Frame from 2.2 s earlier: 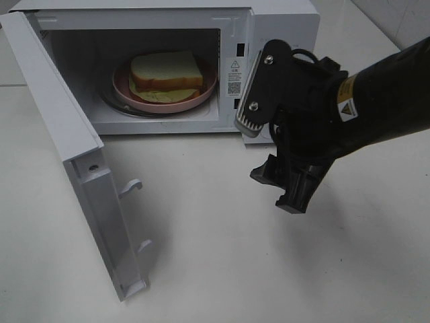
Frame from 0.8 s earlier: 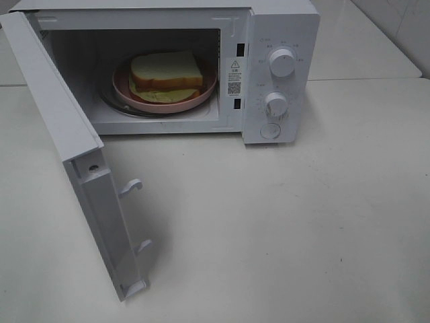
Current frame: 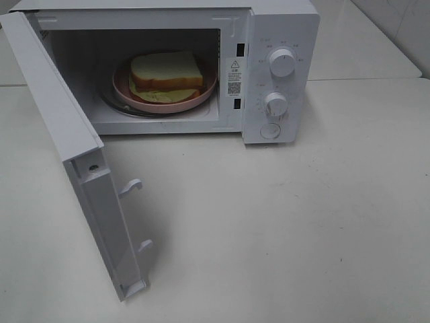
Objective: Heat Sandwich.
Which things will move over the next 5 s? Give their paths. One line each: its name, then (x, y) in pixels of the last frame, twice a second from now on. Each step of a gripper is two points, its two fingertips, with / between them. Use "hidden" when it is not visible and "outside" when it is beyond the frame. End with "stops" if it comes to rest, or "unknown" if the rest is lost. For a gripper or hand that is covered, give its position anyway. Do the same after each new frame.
white microwave door: (71, 143) (71, 143) (71, 143) (71, 143) (71, 143) (71, 143) (71, 143) (71, 143) (71, 143) (71, 143) (89, 133)

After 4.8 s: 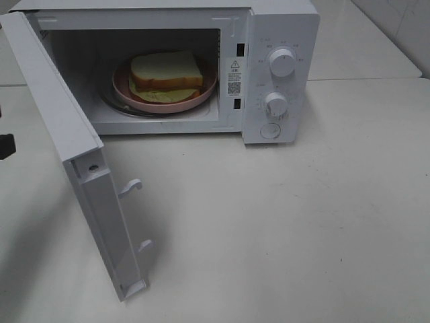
white microwave door: (71, 143) (116, 118) (134, 92) (136, 86) (136, 82) stops
left gripper: (0, 110)/(1, 114) (69, 102)/(72, 106) (130, 77)/(132, 81) (168, 59)/(171, 63) (191, 53)/(194, 57) (197, 71)/(201, 75) (192, 116)/(196, 118) (186, 161)/(191, 162) (106, 181)/(111, 181) (38, 182)/(42, 182) outside

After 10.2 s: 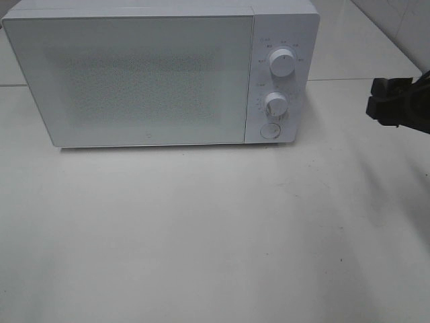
right gripper: (376, 83)/(407, 82) (330, 92)/(362, 93) (284, 103)/(321, 103) (256, 112)/(297, 112) (257, 112)/(298, 112) (256, 105)/(296, 105) (254, 103)/(294, 103) (252, 104)/(292, 104) (259, 104)/(289, 104) (263, 104)/(288, 104) (264, 103)/(288, 105)

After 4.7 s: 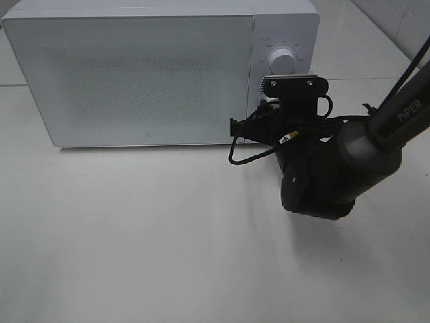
right gripper: (263, 104)/(288, 104) (264, 103)/(288, 106) (266, 99)/(286, 110) (272, 94)/(280, 114) (276, 92)/(275, 116) (277, 92)/(273, 117) (281, 91)/(275, 122) (285, 90)/(277, 127) (289, 92)/(283, 131) (293, 117)/(299, 161) (291, 144)/(302, 175)

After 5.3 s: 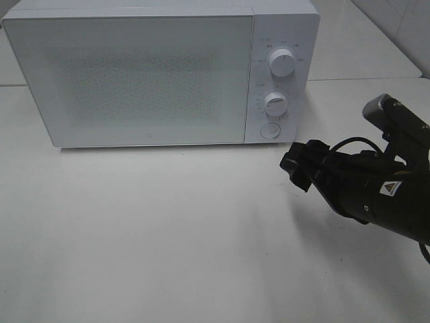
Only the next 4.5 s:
right gripper: (283, 162)/(292, 171) (253, 192)/(257, 186) (263, 216)/(266, 210) (329, 231)/(332, 224) outside outside outside outside outside outside

